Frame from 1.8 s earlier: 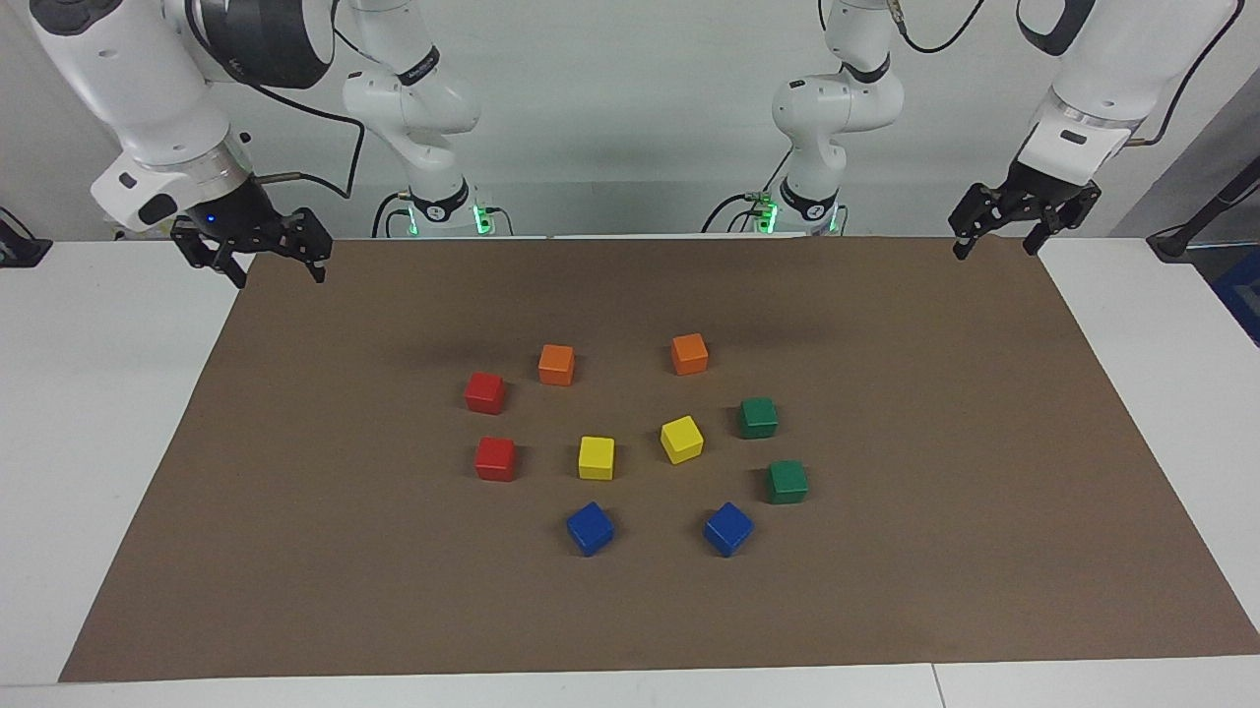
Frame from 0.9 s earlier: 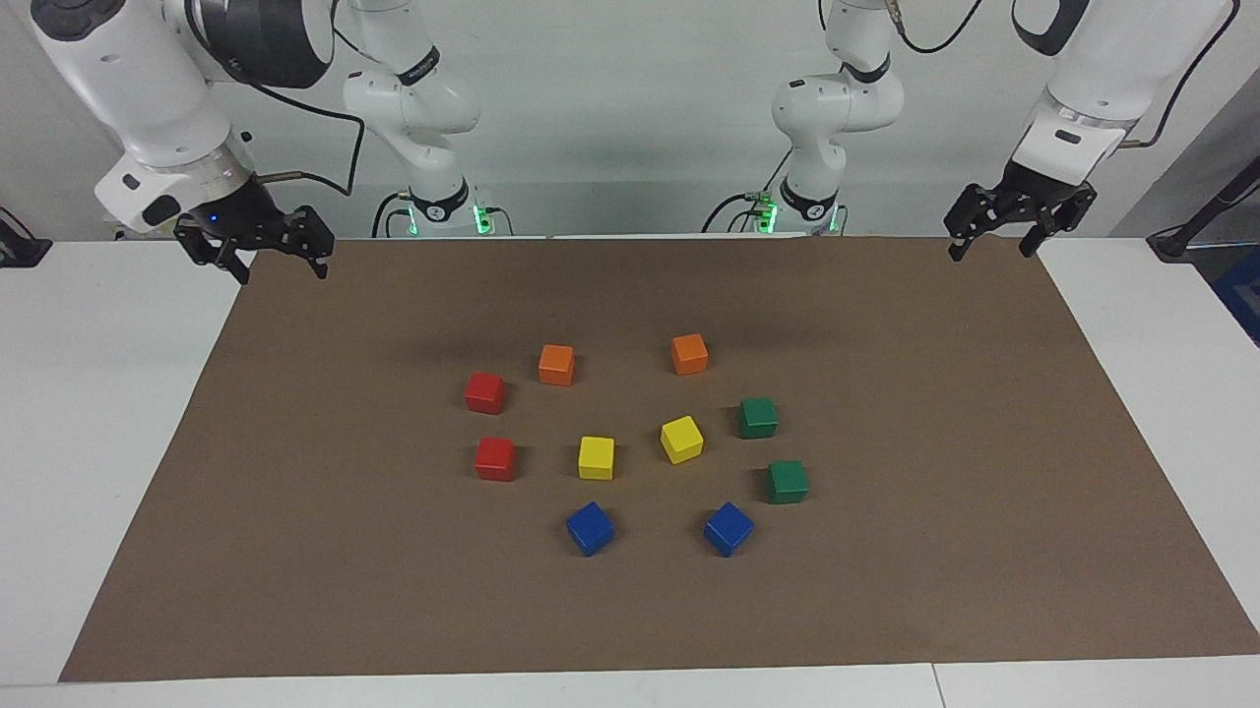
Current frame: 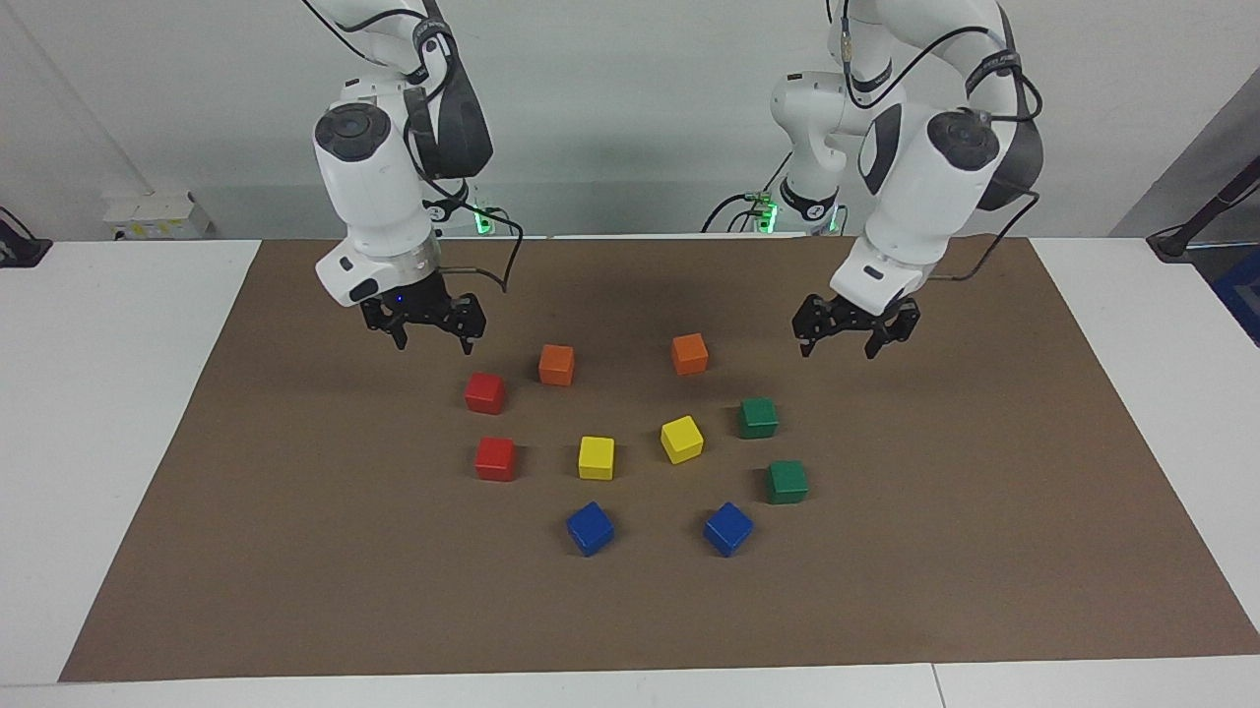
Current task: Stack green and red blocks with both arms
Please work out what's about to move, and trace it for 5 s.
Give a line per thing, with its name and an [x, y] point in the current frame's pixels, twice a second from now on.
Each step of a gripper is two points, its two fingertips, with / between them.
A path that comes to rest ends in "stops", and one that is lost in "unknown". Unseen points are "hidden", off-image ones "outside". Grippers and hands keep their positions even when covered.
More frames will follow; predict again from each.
red block: [484, 393] [484, 393] [484, 393] [484, 393] [487, 395] [479, 398] [370, 416] [310, 428] [338, 426] stops
green block: [758, 417] [758, 417] [758, 417] [758, 417] [755, 417] [770, 420] [902, 405] [989, 392] [980, 395] stops
robot's left gripper: [809, 352]/[868, 354] [775, 399]/[830, 400] [742, 416]/[795, 413] [736, 423]/[787, 420] [734, 425]/[764, 423] [764, 428]/[793, 425] [922, 403]/[952, 401] [967, 396]/[995, 395] [959, 400]/[987, 398] [959, 401]/[986, 400] [958, 402]/[1004, 401]
robot's right gripper: [404, 345]/[465, 350] [424, 370]/[480, 376] [448, 383]/[501, 392] [451, 385]/[501, 396] [464, 394]/[513, 403] [461, 402]/[490, 407] [293, 430]/[328, 427] [312, 436]/[345, 431] [333, 434]/[365, 430] [320, 432]/[373, 426] [305, 410]/[367, 408]

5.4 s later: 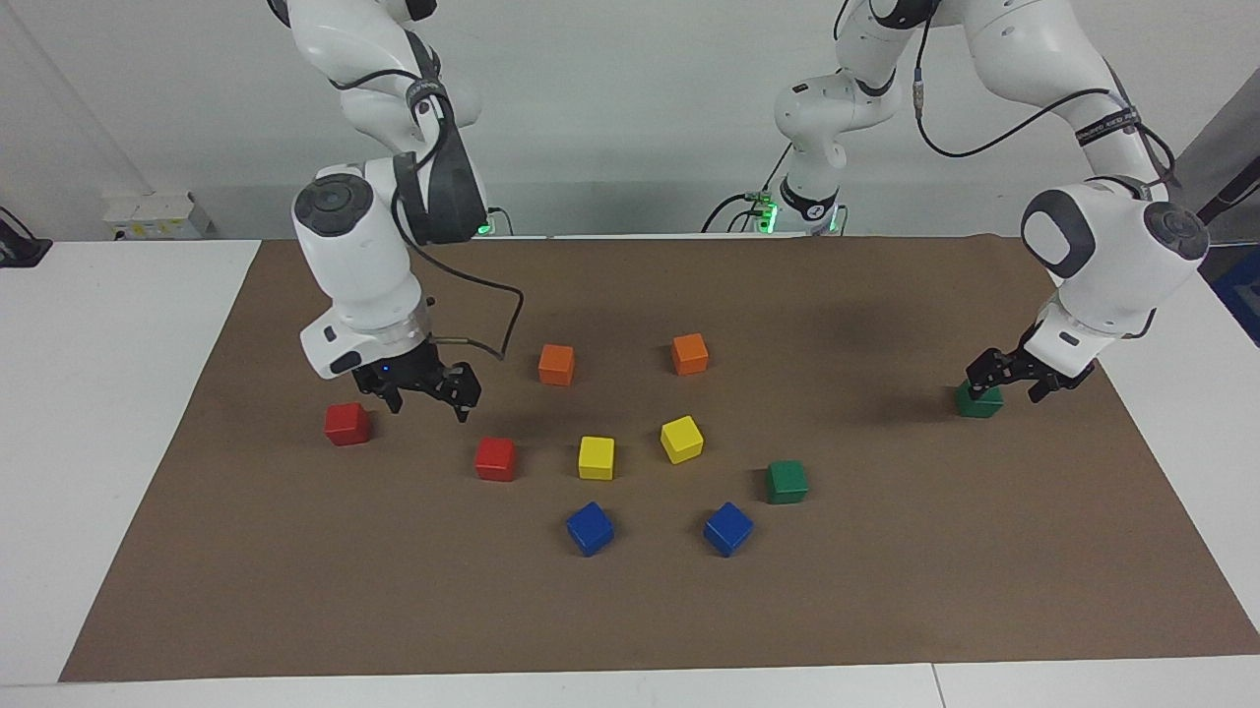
red block: [496, 458] [496, 458] [496, 458] [496, 458] [494, 457] [449, 446] [342, 419] [319, 406] [333, 408] stops
green block: [787, 482] [787, 482] [787, 482] [787, 482] [786, 482] [789, 481] [824, 474] [916, 434] [1005, 382] stops
robot's left gripper: [976, 397]/[1031, 398] [854, 417]/[913, 418] [788, 471]/[846, 473] [766, 483]/[822, 486] [756, 487]/[811, 490] [769, 485]/[801, 487] [850, 463]/[883, 462] [974, 390]/[1008, 393] [983, 380]/[1016, 384] [975, 386]/[1007, 390] [973, 390]/[1005, 394]
robot's right gripper: [397, 408]/[458, 416] [434, 447]/[493, 455] [459, 462]/[517, 468] [469, 469]/[524, 474] [480, 470]/[517, 474] [420, 457]/[455, 457] [300, 417]/[337, 413] [319, 419]/[353, 416] stops

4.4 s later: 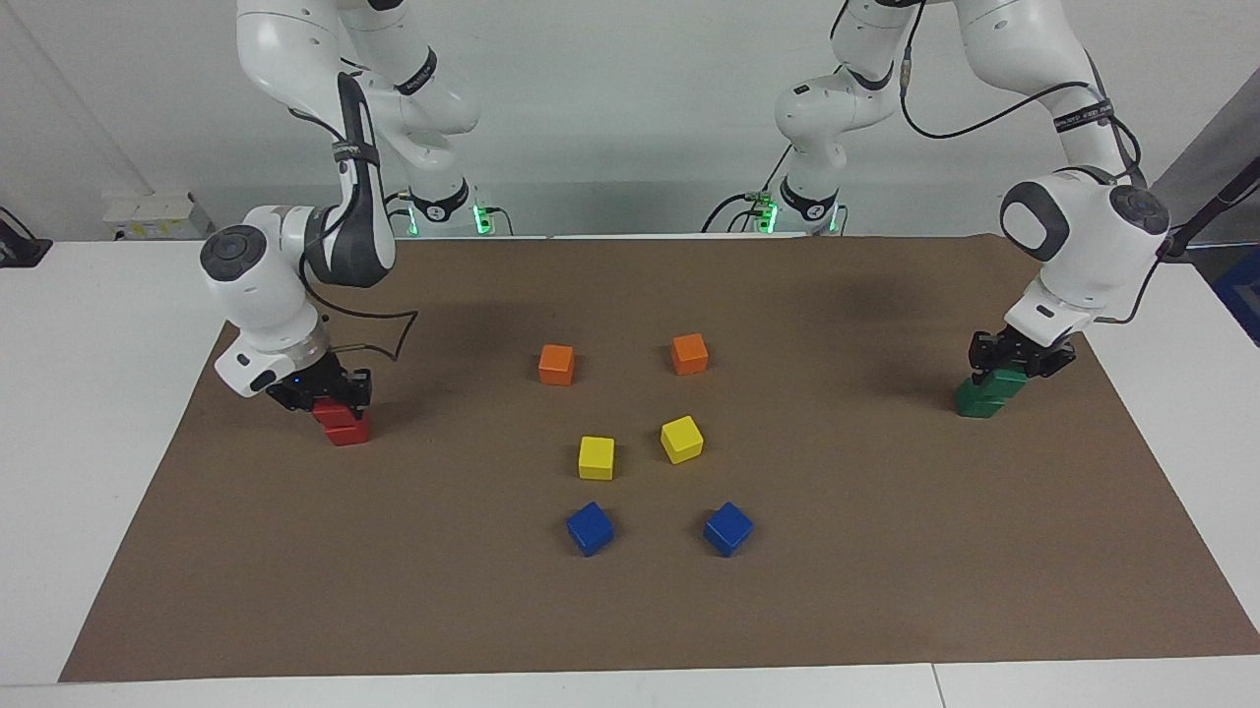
robot's left gripper: [977, 385]/[1009, 389] [973, 389]/[1005, 393] [973, 391]/[1005, 395] [965, 389]/[1013, 394] [986, 380]/[1044, 388] [1029, 344]/[1091, 345] [1019, 295]/[1080, 290] [994, 271]/[1054, 267] [987, 275]/[1046, 267] stops
robot's right gripper: [323, 417]/[357, 415] [323, 416]/[357, 415] [318, 421]/[352, 419] [318, 421]/[352, 419] [316, 420]/[354, 419] [307, 418]/[364, 415] [309, 389]/[371, 388] [289, 304]/[356, 304] [259, 228]/[332, 228] [253, 253]/[327, 253] [250, 255]/[324, 254]

